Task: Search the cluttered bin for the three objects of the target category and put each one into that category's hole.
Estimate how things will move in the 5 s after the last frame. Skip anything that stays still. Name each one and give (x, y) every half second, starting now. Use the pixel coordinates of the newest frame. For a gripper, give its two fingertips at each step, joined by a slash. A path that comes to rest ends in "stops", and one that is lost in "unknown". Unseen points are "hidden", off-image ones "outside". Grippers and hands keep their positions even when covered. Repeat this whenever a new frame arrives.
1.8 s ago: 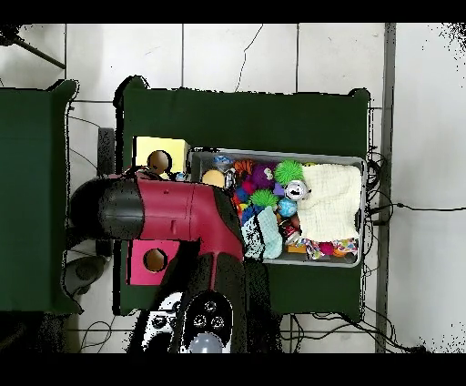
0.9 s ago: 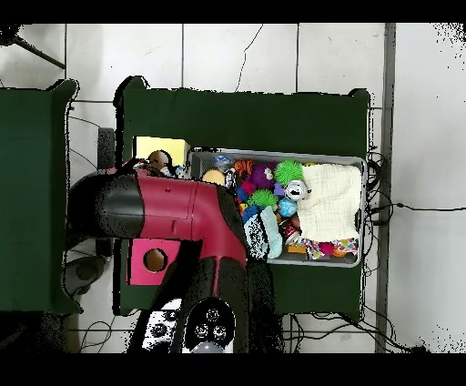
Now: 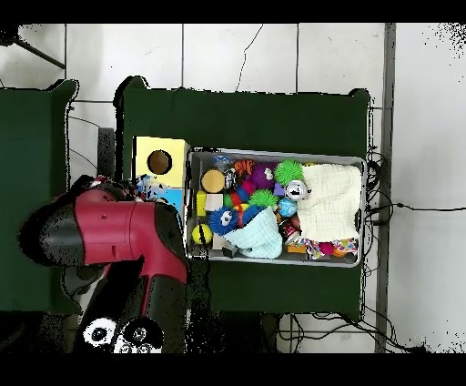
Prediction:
crushed clear plastic bottle: (151, 187) (152, 185) (165, 195) (177, 203) (184, 207) (186, 208) (192, 211) (197, 217) stops
gripper: (135, 183)/(135, 183) (140, 184)/(140, 184) (154, 193)/(154, 193) (168, 199)/(168, 199) (176, 202)/(176, 202) (171, 197)/(171, 197) (169, 191)/(169, 191) (169, 191)/(169, 191) (171, 192)/(171, 192) (181, 190)/(181, 190) (187, 186)/(187, 186)

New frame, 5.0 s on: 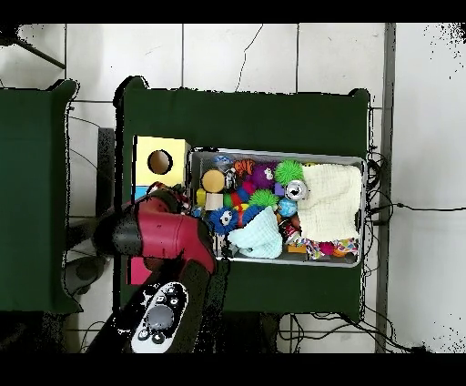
gripper: (187, 186)/(187, 186) (194, 180)/(194, 180) (192, 179)/(192, 179) (197, 188)/(197, 188) (191, 192)/(191, 192) (191, 194)/(191, 194) (196, 193)/(196, 193) (204, 191)/(204, 191) (211, 194)/(211, 194) (199, 213)/(199, 213) (213, 213)/(213, 213)

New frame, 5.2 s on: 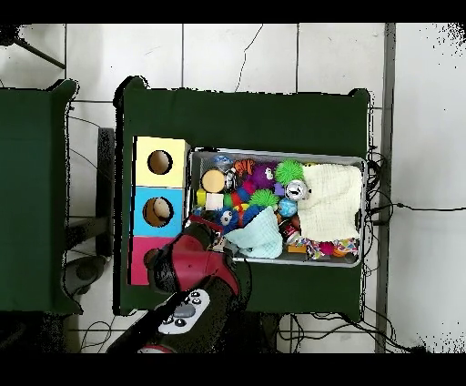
gripper: (220, 212)/(220, 212) (232, 210)/(232, 210) (246, 205)/(246, 205) (249, 203)/(249, 203) (227, 193)/(227, 193) (210, 183)/(210, 183) (200, 185)/(200, 185) (208, 190)/(208, 190) (208, 190)/(208, 190) (205, 191)/(205, 191) (210, 196)/(210, 196)

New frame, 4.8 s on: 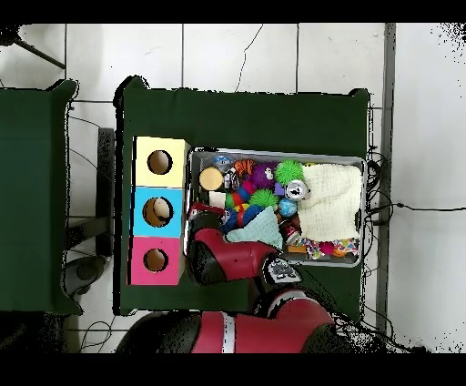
gripper: (208, 194)/(208, 194) (216, 197)/(216, 197) (237, 212)/(237, 212) (258, 236)/(258, 236) (250, 235)/(250, 235) (249, 235)/(249, 235) (250, 233)/(250, 233) (245, 229)/(257, 236) (245, 228)/(257, 235) (245, 226)/(258, 233) (229, 238)/(243, 244)

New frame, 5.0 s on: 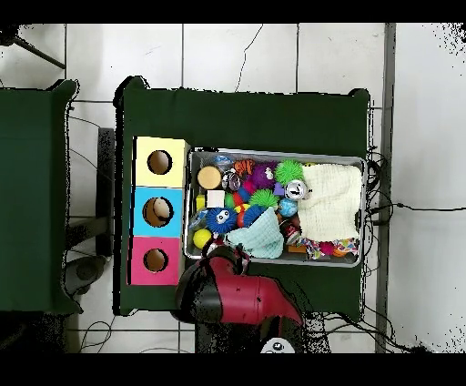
gripper: (230, 237)/(244, 243) (226, 241)/(239, 247) (232, 243)/(246, 246) (224, 236)/(238, 236) (215, 228)/(229, 227) (222, 221)/(236, 221) (235, 215)/(249, 216) (235, 211)/(249, 212) (232, 205)/(246, 207) (234, 192)/(249, 194) (234, 188)/(248, 190)

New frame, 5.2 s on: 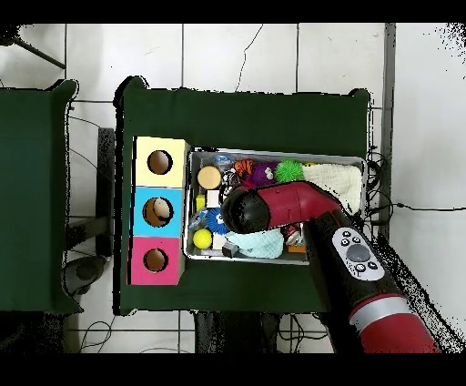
gripper: (231, 190)/(245, 192) (229, 189)/(243, 191) (234, 176)/(248, 179) (245, 163)/(258, 166) (248, 155)/(261, 159) stops

